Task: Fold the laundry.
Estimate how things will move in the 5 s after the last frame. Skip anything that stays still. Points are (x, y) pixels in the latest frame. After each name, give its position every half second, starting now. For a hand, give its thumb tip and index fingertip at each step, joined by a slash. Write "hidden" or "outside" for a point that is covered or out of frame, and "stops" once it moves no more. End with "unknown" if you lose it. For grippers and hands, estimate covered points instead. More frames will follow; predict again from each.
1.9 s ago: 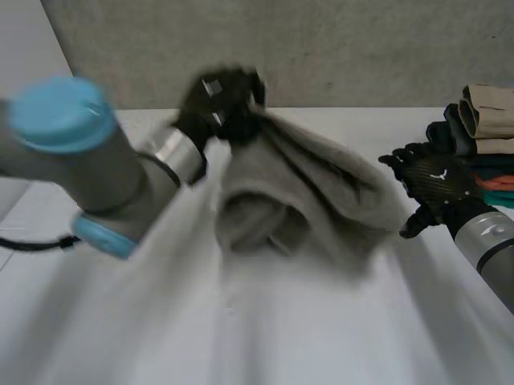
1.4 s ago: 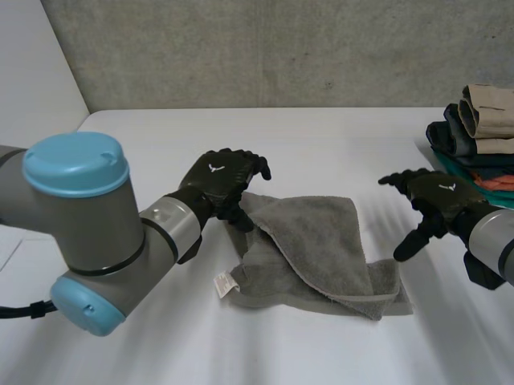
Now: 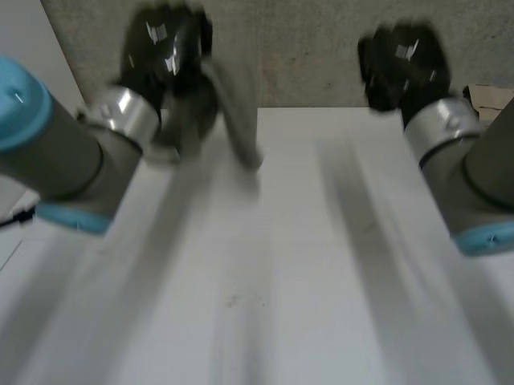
gray terry towel: (205, 112) (219, 181) (232, 224) (239, 232) (251, 211) (269, 176) (266, 181) (263, 186) (254, 177) (236, 148) (243, 111)
left black-gloved robot hand: (201, 80)/(207, 52) (218, 146)/(228, 119) (223, 204)/(235, 153) (212, 253)/(225, 189) (187, 230)/(201, 182) (157, 160)/(171, 135) (160, 159)/(172, 134) (163, 157)/(174, 133) (159, 124)/(171, 103) (146, 44)/(164, 29) outside
right black-gloved robot hand: (376, 104)/(365, 76) (300, 226)/(291, 167) (288, 235)/(278, 189) (308, 215)/(293, 186) (328, 178)/(308, 148) (353, 108)/(328, 79) (350, 158)/(326, 115) (346, 207)/(324, 151) (351, 223)/(334, 169) (369, 190)/(360, 162) outside

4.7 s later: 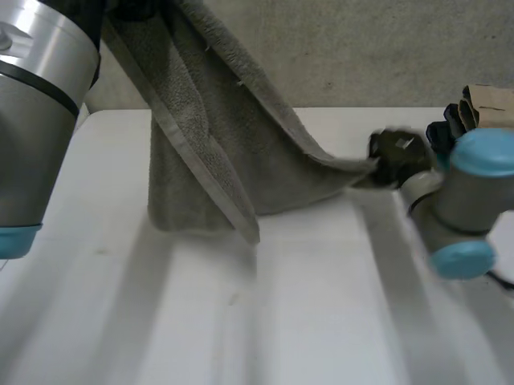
gray terry towel: (229, 136) (253, 94) (277, 52) (265, 150) (273, 261) (274, 227) (277, 218) (287, 221) (300, 225) (259, 229) (257, 235)
left black-gloved robot hand: (141, 12)/(161, 0) outside outside (130, 144)/(140, 128) (106, 277)/(128, 253) (144, 199)/(153, 179) (145, 186)/(159, 129) (143, 199)/(160, 130) (143, 214)/(161, 143) (146, 224)/(166, 151) (160, 223)/(183, 149)
right black-gloved robot hand: (376, 176)/(371, 159) outside outside (387, 154)/(377, 135) (430, 269)/(412, 250) (400, 197)/(387, 177) (413, 190)/(395, 134) (384, 188)/(362, 136) (342, 183)/(317, 148) (220, 254)/(199, 235) (312, 248)/(281, 191)

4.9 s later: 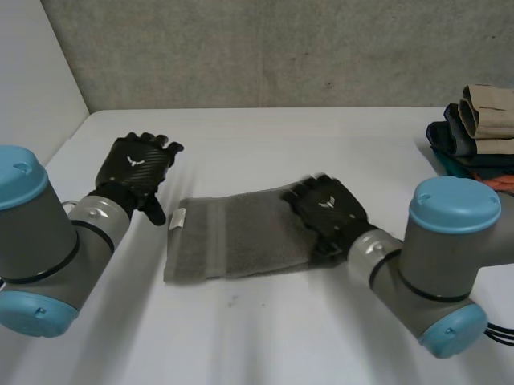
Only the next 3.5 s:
gray terry towel: (253, 233) (271, 245) (267, 246) (265, 247) (262, 247) (255, 239) (383, 114) (486, 14)
left black-gloved robot hand: (160, 222)/(181, 148) (163, 229)/(187, 153) (210, 243)/(225, 166) (226, 286)/(227, 214) (255, 192)/(293, 108) (268, 210)/(318, 132) (261, 178)/(311, 90) (255, 152)/(305, 56)
right black-gloved robot hand: (315, 258)/(283, 197) (299, 205)/(275, 167) (298, 234)/(272, 177) (301, 272)/(273, 212) (301, 301)/(257, 231) (285, 269)/(254, 217) outside outside

